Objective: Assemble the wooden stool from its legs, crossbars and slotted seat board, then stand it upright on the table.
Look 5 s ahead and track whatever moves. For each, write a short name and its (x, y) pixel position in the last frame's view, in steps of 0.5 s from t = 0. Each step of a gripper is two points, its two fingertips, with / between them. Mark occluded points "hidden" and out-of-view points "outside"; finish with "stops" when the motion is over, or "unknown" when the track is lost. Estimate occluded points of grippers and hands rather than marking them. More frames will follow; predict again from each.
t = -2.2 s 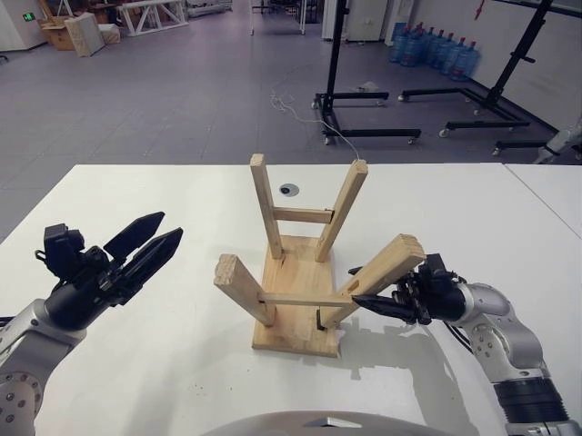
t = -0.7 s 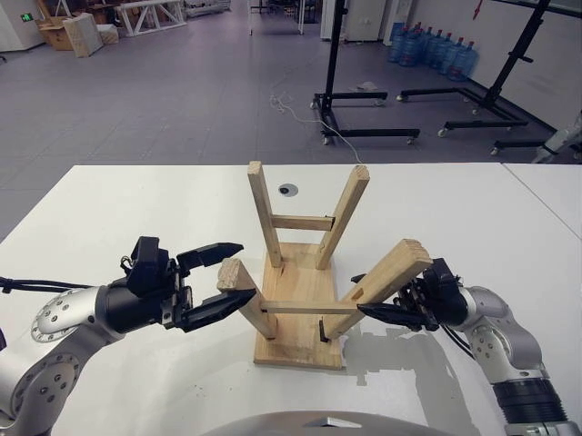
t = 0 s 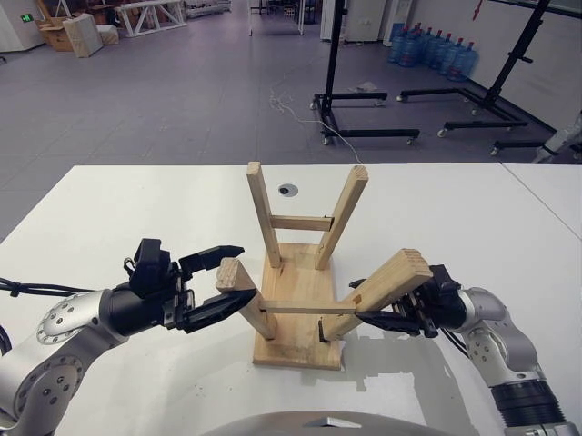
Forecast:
wooden stool: (306, 274) (296, 274) (283, 274) (274, 274) (269, 274) (267, 274) (285, 278) (286, 279) (279, 275) (271, 272) (264, 268)
left gripper: (244, 249)/(256, 291) (244, 251)/(256, 292) (246, 252)/(258, 294) (245, 254)/(255, 296) (245, 255)/(254, 296) (245, 256)/(255, 297) (247, 251)/(260, 290) (249, 251)/(263, 292) (251, 256)/(265, 298) (253, 262)/(268, 305) (256, 268)/(270, 312)
right gripper: (349, 284)/(356, 314) (339, 287)/(346, 318) (324, 286)/(331, 316) (313, 284)/(321, 315) (308, 284)/(316, 315) (306, 285)/(314, 315) (302, 303)/(312, 354) (306, 300)/(309, 352) (312, 300)/(309, 349) (319, 300)/(310, 345) (326, 300)/(310, 342)

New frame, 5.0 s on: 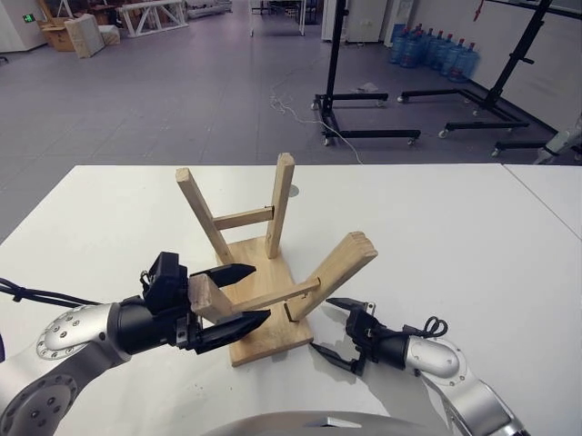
wooden stool: (264, 268) (252, 253) stops
left gripper: (256, 268)/(270, 312) (253, 260)/(270, 297) (249, 256)/(267, 288) (248, 256)/(267, 289) (248, 257)/(267, 290) (249, 260)/(268, 292) (249, 262)/(268, 295) (249, 265)/(267, 297) stops
right gripper: (326, 300)/(310, 342) (332, 253)/(311, 290) (354, 184)/(328, 224) (357, 162)/(333, 209) (338, 186)/(325, 243) (327, 195)/(316, 255) (334, 161)/(303, 218) (310, 163)/(281, 219) (282, 209)/(273, 258) (291, 202)/(272, 259) (387, 163)/(353, 171)

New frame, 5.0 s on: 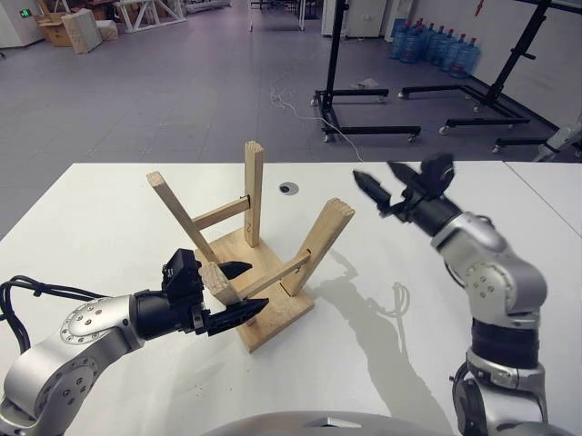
wooden stool: (251, 252) (229, 254) (231, 254) (235, 258) (225, 251) (222, 249) (223, 250) (221, 257) (216, 270) (212, 280) (214, 279)
left gripper: (252, 265)/(269, 300) (242, 258)/(257, 293) (248, 273)/(264, 307) (249, 284)/(265, 319) (232, 258)/(253, 295) (228, 240)/(254, 286) (207, 163)/(249, 232) (196, 146)/(245, 215) (203, 197)/(248, 246) (201, 259)/(240, 295) (173, 340)/(207, 381)
right gripper: (387, 163)/(353, 171) (336, 192)/(304, 216) (357, 170)/(323, 187) (323, 196)/(294, 223) (344, 183)/(314, 210) (366, 153)/(333, 180) (362, 118)/(328, 142) (354, 104)/(320, 128) (356, 102)/(321, 126) (353, 121)/(320, 147) (331, 216)/(312, 248)

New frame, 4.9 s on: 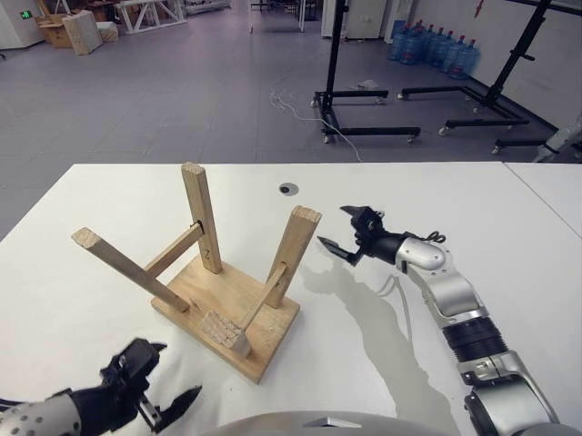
wooden stool: (212, 282) (224, 271) (268, 249) (269, 248) (270, 247) stops
left gripper: (166, 345)/(201, 387) (197, 321)/(229, 357) (204, 274)/(231, 306) (169, 201)/(209, 232) (134, 127)/(188, 157) (132, 93)/(189, 123) (178, 120)/(225, 150) (225, 146)/(261, 176) (174, 136)/(214, 166) (154, 162)/(192, 190) (168, 171)/(203, 199)
right gripper: (340, 207)/(317, 237) (295, 251)/(293, 293) (304, 289)/(297, 332) (328, 215)/(321, 259) (351, 142)/(345, 186) (351, 109)/(344, 153) (315, 137)/(306, 182) (278, 165)/(269, 211) (333, 152)/(315, 173) (337, 187)/(318, 199) (308, 212)/(293, 228)

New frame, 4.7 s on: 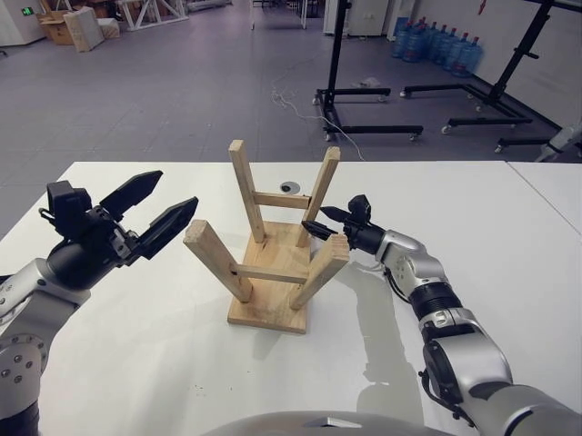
wooden stool: (271, 243) (271, 243) (259, 260) (286, 261) (309, 251) (328, 242) (337, 238) (340, 236) (339, 236) (335, 237) (329, 238)
left gripper: (162, 172)/(197, 198) (172, 171)/(206, 199) (176, 163)/(213, 193) (140, 171)/(182, 195) (149, 182)/(189, 207) (157, 194)/(196, 218) (160, 205)/(200, 227) (158, 209)/(200, 230) (159, 207)/(201, 229) (178, 214)/(212, 242) (206, 229)/(229, 261)
right gripper: (320, 208)/(302, 222) (300, 214)/(287, 232) (295, 228)/(289, 240) (337, 251)/(324, 261) (360, 256)/(340, 262) (380, 260)/(354, 264) (388, 263)/(357, 269) (393, 243)/(364, 262) (384, 250)/(365, 277) (373, 267)/(360, 292) (365, 272)/(355, 293)

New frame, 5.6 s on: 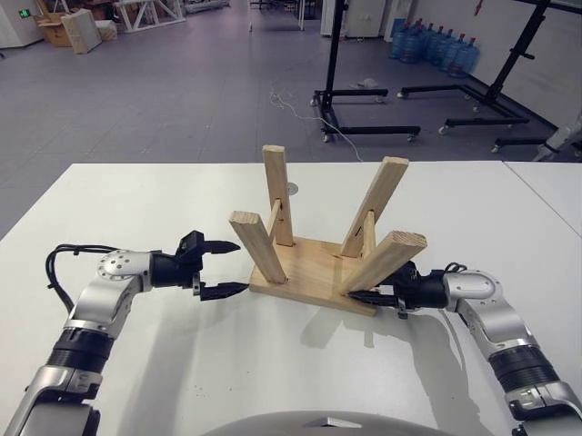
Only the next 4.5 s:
wooden stool: (322, 239) (318, 241) (315, 259) (318, 325) (301, 331) (265, 312) (265, 310) (264, 309) (265, 309) (274, 302)
left gripper: (240, 247)/(249, 285) (257, 264)/(265, 287) (264, 286)/(270, 301) (260, 350)/(271, 366) (238, 330)/(250, 340) (211, 310)/(224, 310) (196, 291)/(209, 298) (143, 344)/(153, 373) (187, 352)/(205, 393) (206, 358)/(223, 380)
right gripper: (356, 278)/(348, 294) (354, 279)/(346, 296) (358, 288)/(352, 304) (378, 333)/(377, 352) (366, 343)/(359, 362) (346, 301)/(352, 307) (367, 277)/(369, 306) (365, 329)/(372, 392) (347, 326)/(351, 382) (350, 326)/(344, 357)

